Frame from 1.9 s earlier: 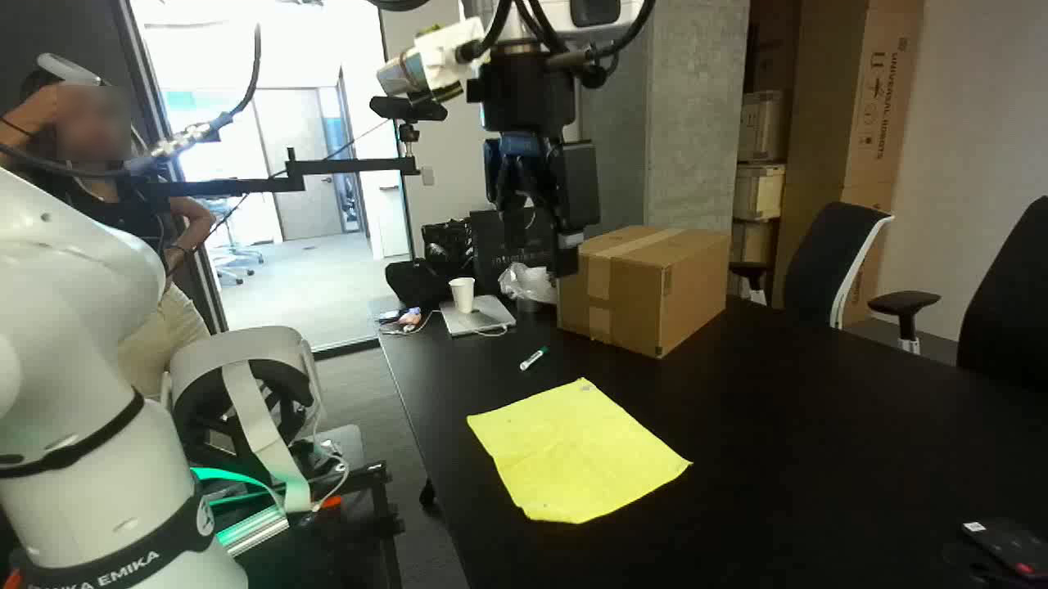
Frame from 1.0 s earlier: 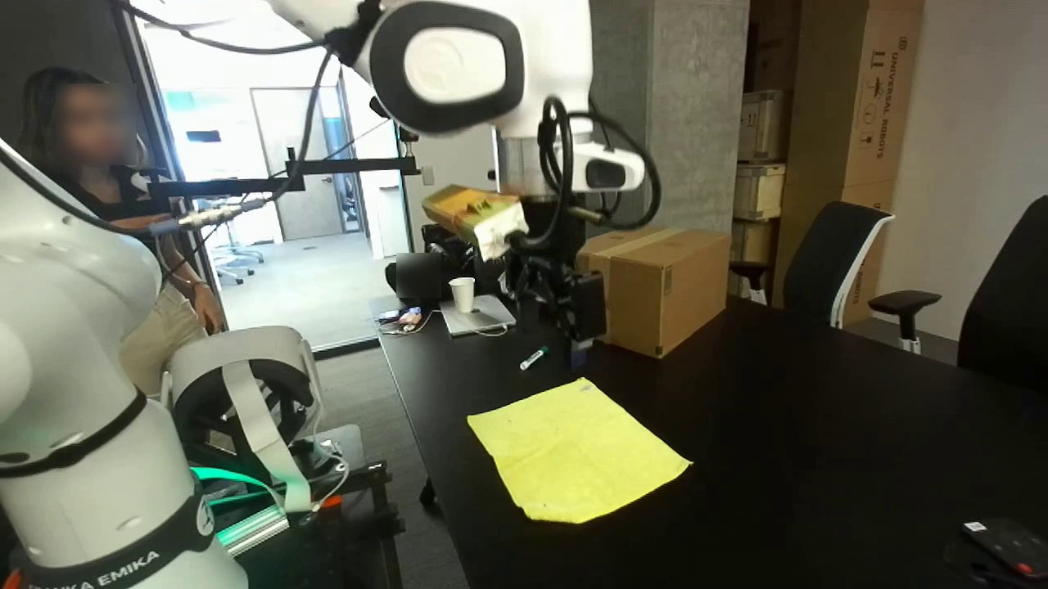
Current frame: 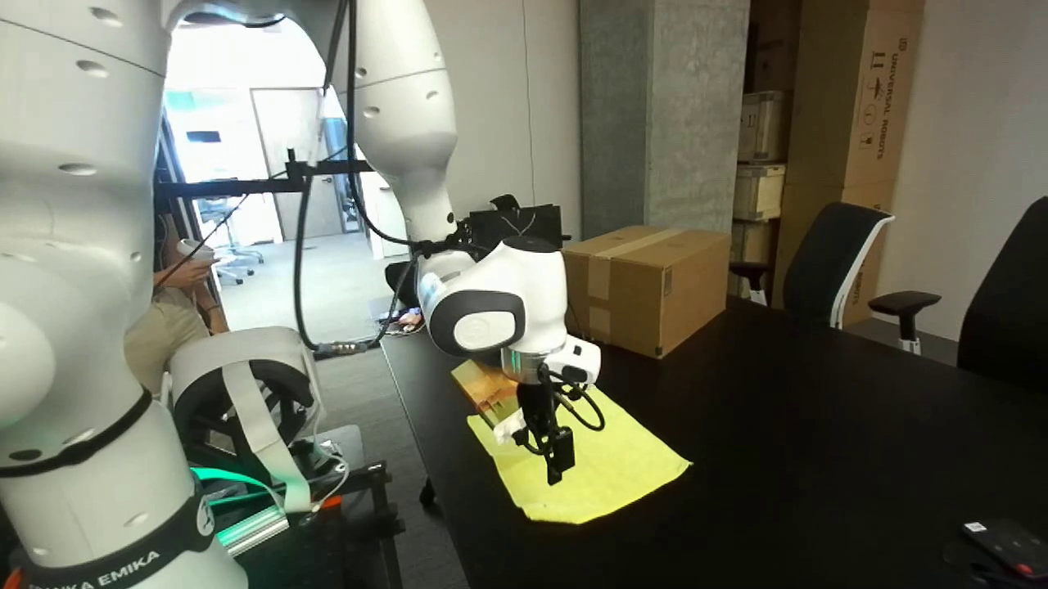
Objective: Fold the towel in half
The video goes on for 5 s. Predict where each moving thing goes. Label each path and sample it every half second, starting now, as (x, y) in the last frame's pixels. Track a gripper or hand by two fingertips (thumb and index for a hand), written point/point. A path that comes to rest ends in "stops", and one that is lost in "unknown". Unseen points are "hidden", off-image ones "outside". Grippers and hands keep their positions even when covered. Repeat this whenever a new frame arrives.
yellow towel: (575, 452) (575, 452) (575, 452) (575, 452) (576, 450) (577, 448) (579, 444) (584, 440) (592, 436) (604, 434) (616, 432)
human hand on the left: (200, 247)/(213, 255) (201, 247)/(213, 255) (195, 270)/(207, 276) (190, 273)/(203, 278) (196, 253)/(207, 260) (196, 248)/(208, 255) (204, 241)/(217, 247) (236, 254)/(251, 259) (260, 251)/(275, 256) (273, 249)/(288, 253) (279, 247)/(294, 250)
gripper: (555, 480)/(523, 445) (564, 513)/(536, 476) (565, 517)/(540, 478) (564, 534)/(541, 494) (561, 523)/(546, 497) (552, 503)/(550, 501) (558, 495)/(557, 493) (587, 455)/(586, 453) (614, 433)/(613, 431) (645, 416)/(644, 415) (666, 420)/(663, 417)

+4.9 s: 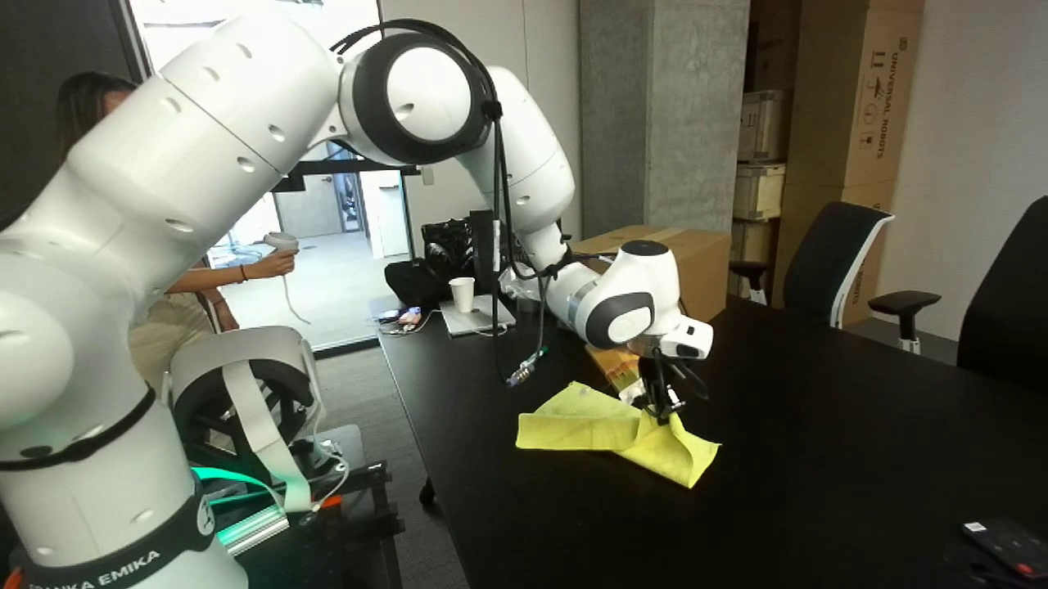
human hand on the left: (282, 249)/(296, 252) (265, 236)/(280, 240) (249, 224)/(264, 229) (221, 226)/(233, 230) (212, 223)/(225, 228) (222, 228)/(236, 232) (234, 235)/(248, 238) (246, 241)/(261, 244) (250, 247)/(265, 251) stops
gripper: (664, 423)/(661, 420) (669, 400)/(667, 398) (655, 389)/(639, 371) (598, 418)/(574, 391) (555, 451)/(522, 427) (547, 442)/(506, 430) (543, 431)/(502, 424) (543, 435)/(503, 427) (551, 434)/(511, 426) (562, 445)/(522, 436) (567, 447)/(529, 439)

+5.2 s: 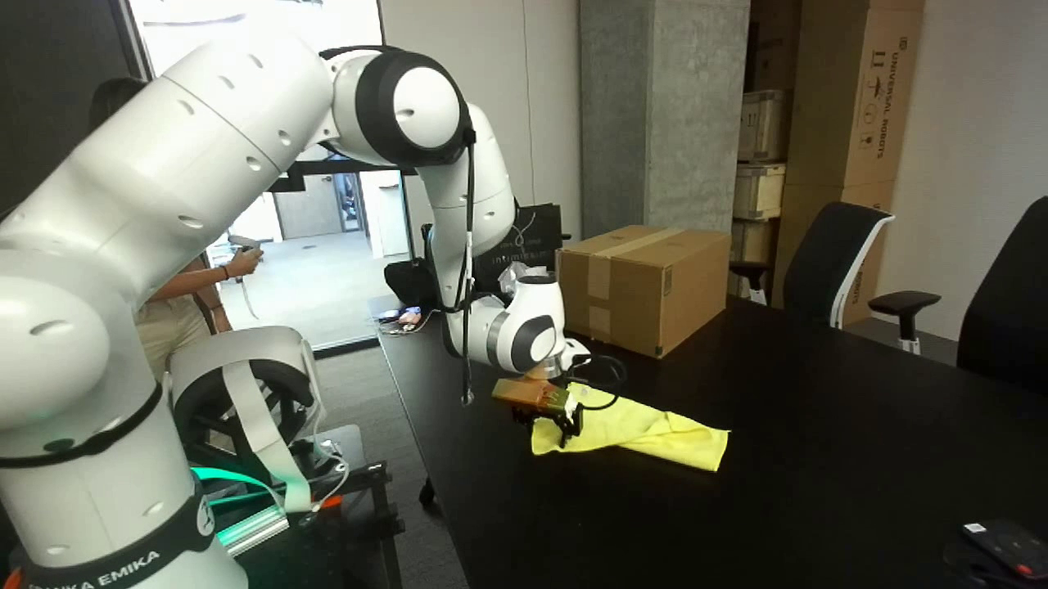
yellow towel: (627, 429) (632, 429) (634, 426) (636, 423) (639, 416) (642, 408) stops
human hand on the left: (249, 249)/(262, 254) (247, 229)/(262, 232) (269, 232)/(283, 234) (293, 236)/(306, 237) (309, 236)/(322, 239) (325, 237)/(338, 241) outside outside outside outside (102, 106)/(118, 100)
human hand on the right: (216, 319)/(226, 332) (219, 319)/(229, 332) (225, 320)/(237, 331) (231, 321)/(244, 330) (233, 320)/(246, 330) (235, 319)/(248, 329) (238, 319)/(251, 329) (243, 319)/(256, 329) (248, 317)/(261, 328) (255, 317)/(268, 326) (257, 317)/(270, 326)
gripper: (564, 446)/(535, 440) (563, 438)/(557, 437) (570, 417)/(568, 417) (575, 388)/(574, 388) (583, 387)/(582, 388) (600, 363)/(599, 363) (619, 349)/(618, 349) (650, 353)/(640, 356) (688, 339)/(659, 345) (706, 343)/(669, 345) (685, 331)/(649, 325)

